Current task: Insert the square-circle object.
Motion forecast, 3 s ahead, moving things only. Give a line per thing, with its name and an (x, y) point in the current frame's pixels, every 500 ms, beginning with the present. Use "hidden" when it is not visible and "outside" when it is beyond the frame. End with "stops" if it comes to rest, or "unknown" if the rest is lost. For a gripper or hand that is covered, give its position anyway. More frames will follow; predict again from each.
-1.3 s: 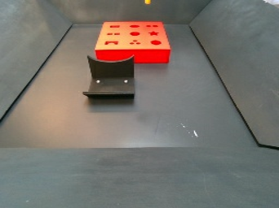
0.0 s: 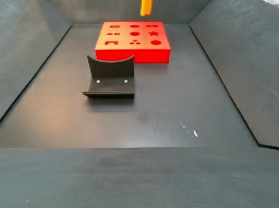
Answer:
yellow two-pronged peg: (146, 7) (149, 8) (152, 10) (152, 10) (153, 11) (153, 12) (153, 13)

